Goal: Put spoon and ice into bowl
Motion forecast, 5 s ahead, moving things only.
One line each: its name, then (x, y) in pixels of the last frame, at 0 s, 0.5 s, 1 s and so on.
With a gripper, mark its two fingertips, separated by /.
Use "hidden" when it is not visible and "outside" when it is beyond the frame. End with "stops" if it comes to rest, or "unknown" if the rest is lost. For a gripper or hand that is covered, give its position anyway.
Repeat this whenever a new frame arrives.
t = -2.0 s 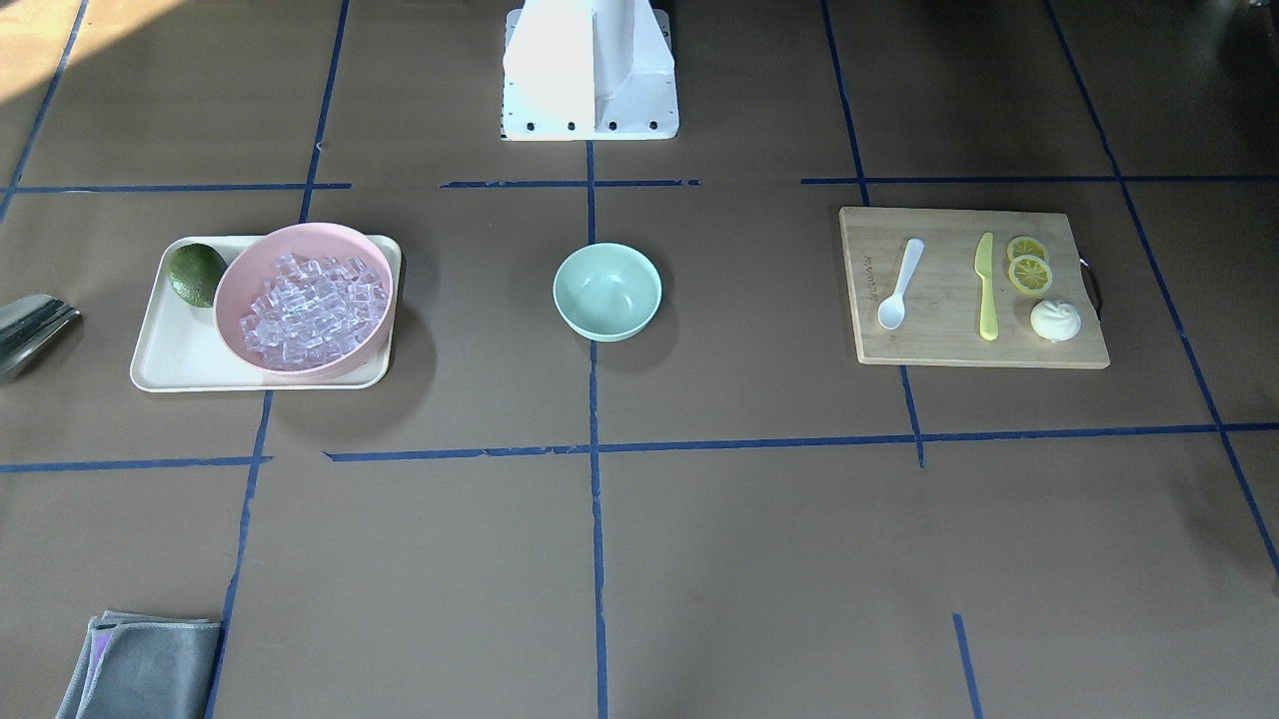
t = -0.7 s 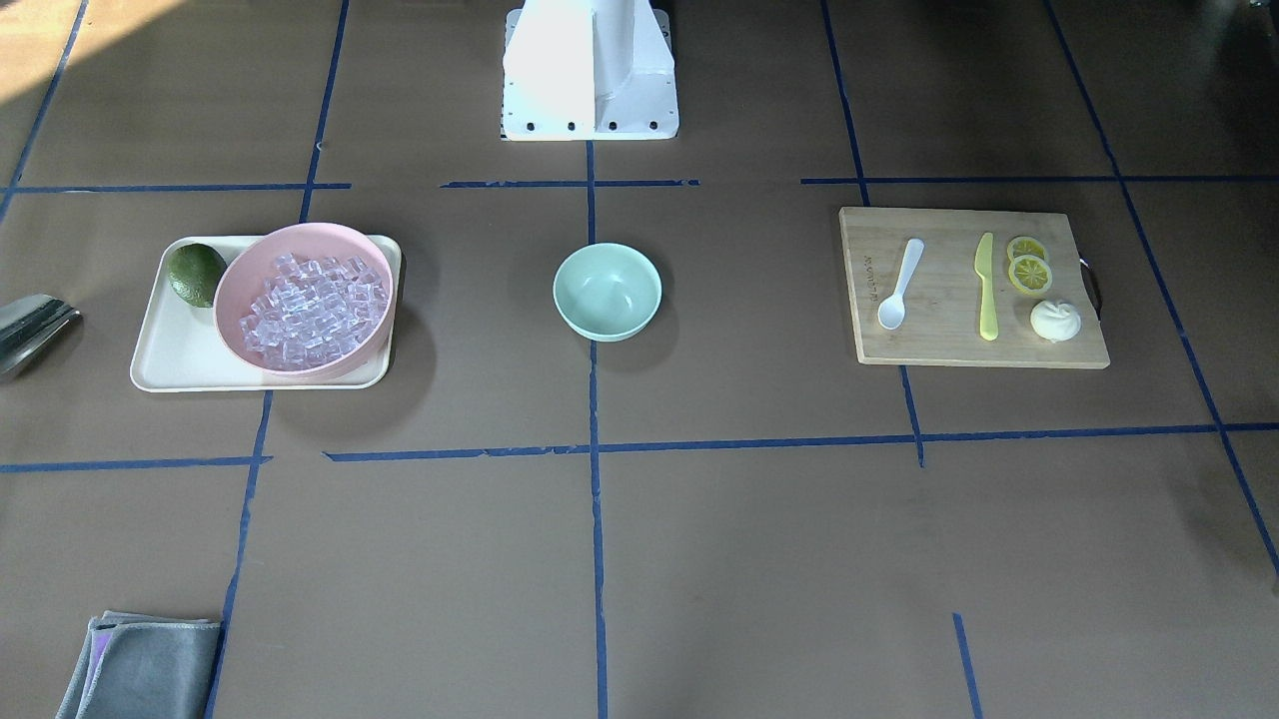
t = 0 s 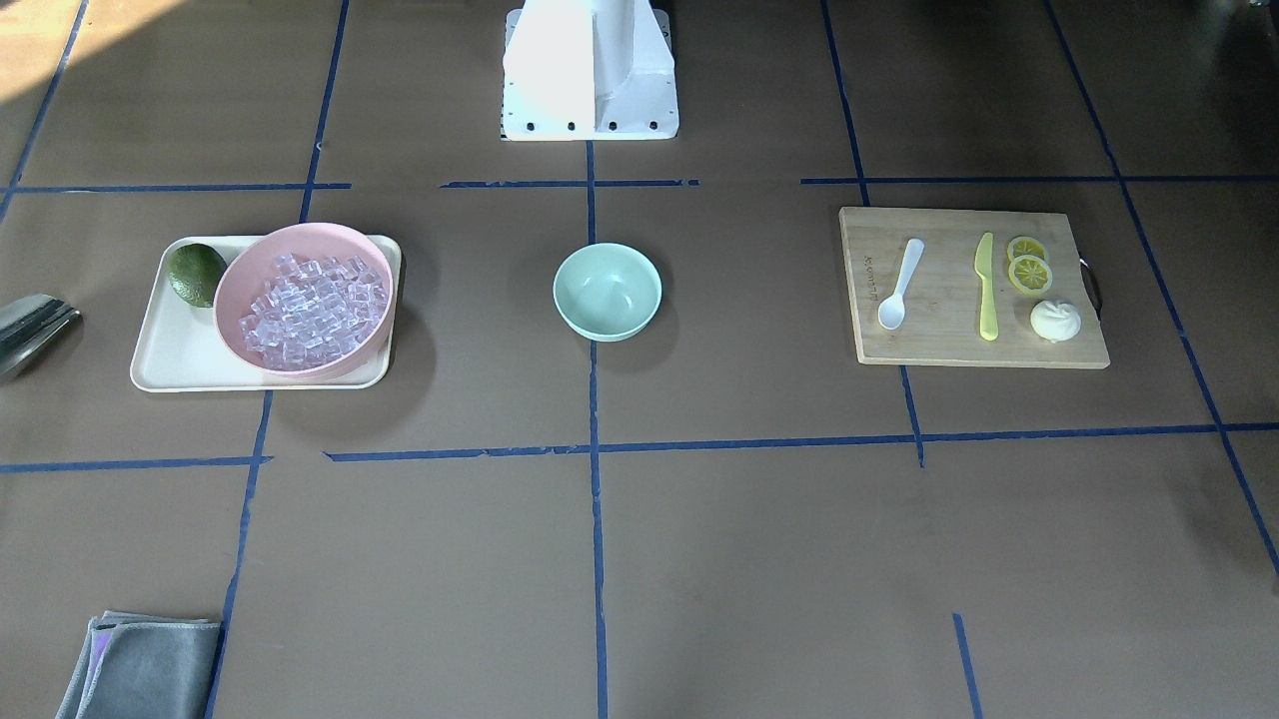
white plastic spoon: (901, 286) (901, 286) (901, 286) (901, 286) (901, 286) (901, 286) (902, 286) (902, 286) (903, 286) (836, 271) (746, 262)
robot's left gripper: outside outside outside/(1262, 262) (1139, 299)/(1070, 272) (1025, 317)/(962, 283) (950, 311)/(898, 275) (926, 308)/(881, 275) (914, 302)/(891, 285) (907, 296)/(899, 289) (860, 281)/(851, 275) (710, 245)/(700, 242)

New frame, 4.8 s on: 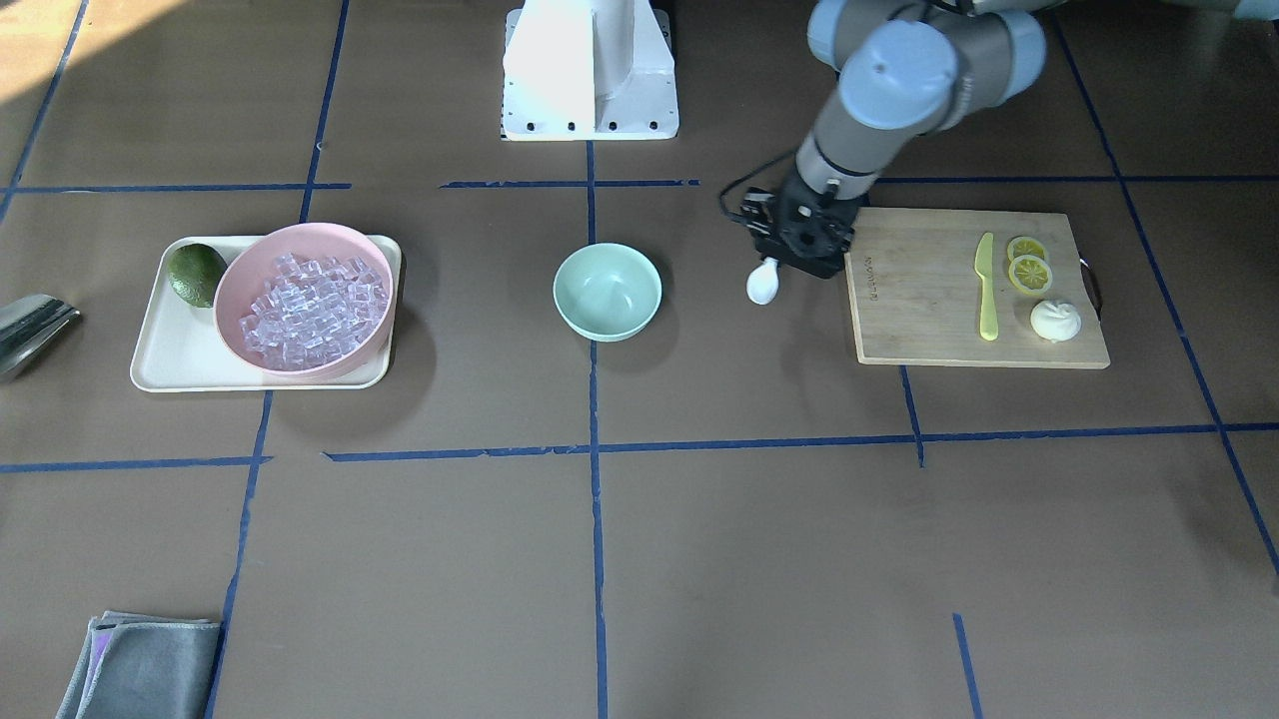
white plastic spoon: (773, 258) (714, 266) (655, 275) (608, 281) stops
clear ice cube: (294, 298) (294, 298) (294, 298) (294, 298) (294, 298) (294, 298) (294, 298) (294, 298) (294, 298) (295, 297) (381, 286)
robot's left gripper: (780, 264)/(769, 259) (649, 250)/(638, 248) (616, 259)/(605, 257) (650, 262)/(593, 254) (800, 293)/(739, 282) (935, 302)/(872, 290) (949, 302)/(883, 289) stops
robot's right gripper: outside outside outside outside (69, 254)/outside (250, 275)/(169, 296) (328, 278)/(256, 303) (335, 284)/(270, 306) (329, 294)/(268, 314) (326, 298)/(274, 316) (316, 304)/(296, 311)

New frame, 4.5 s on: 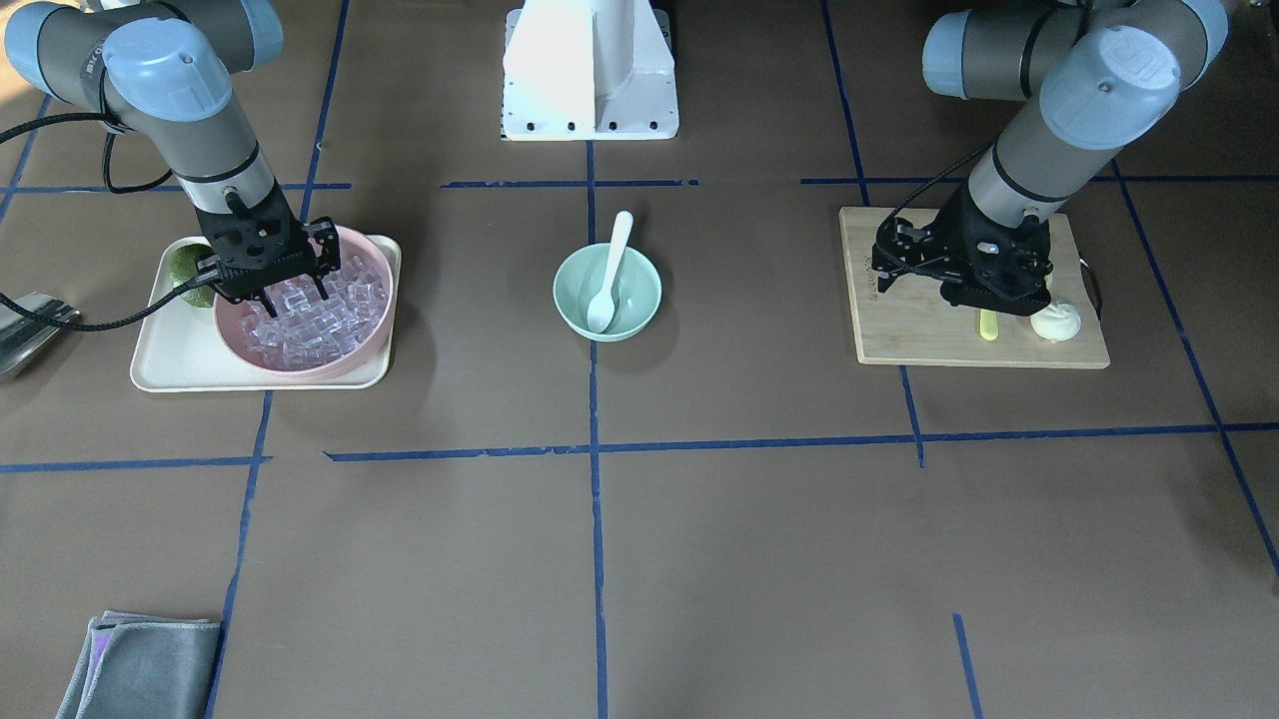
clear ice cube: (294, 298) (380, 287) (466, 276) (552, 265) (575, 286) (593, 310) stops
robot's left gripper: (949, 301)/(883, 288) (949, 301)/(883, 288) (956, 303)/(889, 289) (963, 299)/(895, 286) (965, 298)/(895, 285) (972, 295)/(902, 282) (1040, 297)/(963, 282) (1174, 294)/(1091, 277) outside/(1220, 267) outside/(1248, 249) outside/(1251, 252)
robot's right gripper: (327, 298)/(274, 316) (315, 304)/(295, 311) (396, 278)/(375, 285) (565, 271)/(546, 276) (608, 277)/(588, 281) (624, 265)/(560, 277) (466, 302)/(389, 313) (165, 335)/(74, 353) outside outside outside

